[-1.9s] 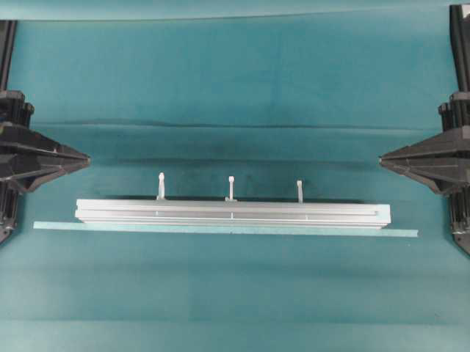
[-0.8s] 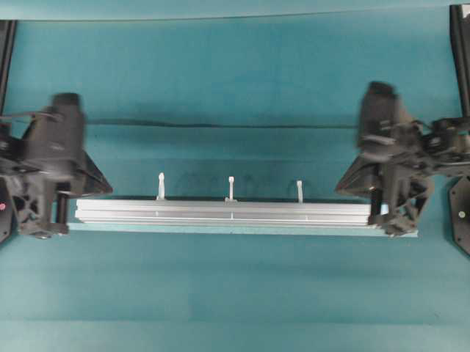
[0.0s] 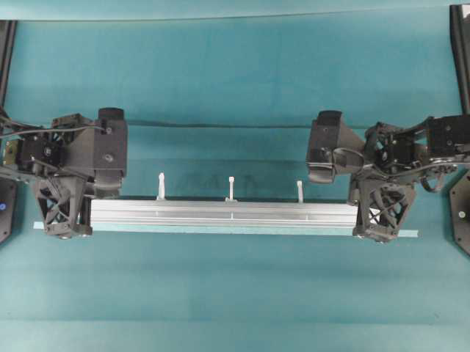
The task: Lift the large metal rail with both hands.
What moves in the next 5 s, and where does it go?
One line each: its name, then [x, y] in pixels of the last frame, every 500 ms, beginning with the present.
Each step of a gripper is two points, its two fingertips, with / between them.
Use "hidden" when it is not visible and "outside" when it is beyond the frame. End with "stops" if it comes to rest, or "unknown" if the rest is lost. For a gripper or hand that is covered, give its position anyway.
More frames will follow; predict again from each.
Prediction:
silver metal rail: [233, 213] [233, 213] [233, 213] [233, 213] [233, 213] [233, 213] [234, 211] [235, 209] [234, 200] [232, 185] [230, 168]
left gripper: [117, 191]/[117, 197] [118, 178]/[117, 211] [130, 173]/[129, 224] [141, 181]/[141, 230] [145, 185]/[145, 232] [145, 187]/[145, 231] [145, 192]/[145, 226] [145, 196]/[145, 221] [136, 189]/[136, 211] [121, 171]/[120, 196] [105, 151]/[104, 179]
right gripper: [347, 197]/[347, 203] [343, 184]/[343, 219] [330, 176]/[330, 225] [322, 185]/[322, 235] [317, 189]/[316, 238] [318, 190]/[317, 236] [319, 193]/[319, 229] [321, 196]/[321, 221] [328, 188]/[328, 211] [337, 172]/[337, 198] [347, 156]/[346, 185]

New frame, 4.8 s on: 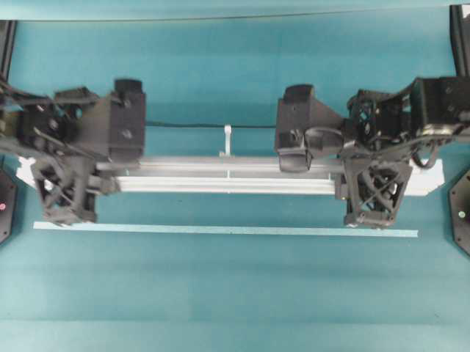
silver metal rail: [230, 175] [229, 157] [227, 147] [224, 144] [224, 159] [223, 176] [223, 187] [223, 195] [229, 206] [231, 211] [233, 212]
left gripper: [112, 160]/[110, 186] [95, 137]/[93, 168] [86, 126]/[85, 159] [84, 124]/[82, 157] [97, 141]/[96, 171] [113, 161]/[111, 187] [123, 175]/[122, 198] [130, 184]/[129, 205] [140, 195]/[139, 216] [143, 200]/[143, 221] [145, 200]/[145, 221]
right gripper: [342, 164]/[342, 191] [355, 144]/[354, 176] [359, 134]/[358, 167] [358, 129]/[357, 163] [343, 145]/[343, 175] [327, 163]/[326, 190] [316, 176]/[316, 199] [311, 185]/[311, 206] [314, 196]/[314, 217] [314, 202]/[314, 222] [316, 202]/[315, 223]

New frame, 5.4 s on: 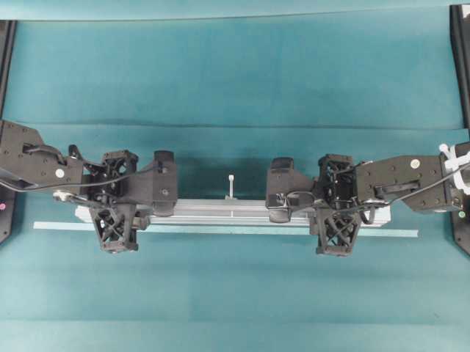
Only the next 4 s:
left gripper: [145, 200]/[144, 221] [145, 200]/[144, 221] [146, 189]/[146, 231] [142, 180]/[142, 229] [131, 169]/[131, 219] [116, 158]/[114, 205] [96, 138]/[91, 189] [77, 118]/[68, 173] [72, 115]/[64, 171]
right gripper: [315, 202]/[314, 223] [315, 202]/[314, 223] [313, 190]/[312, 233] [311, 179]/[311, 228] [315, 160]/[312, 208] [329, 142]/[325, 189] [347, 128]/[343, 178] [364, 114]/[362, 166] [367, 110]/[364, 163]

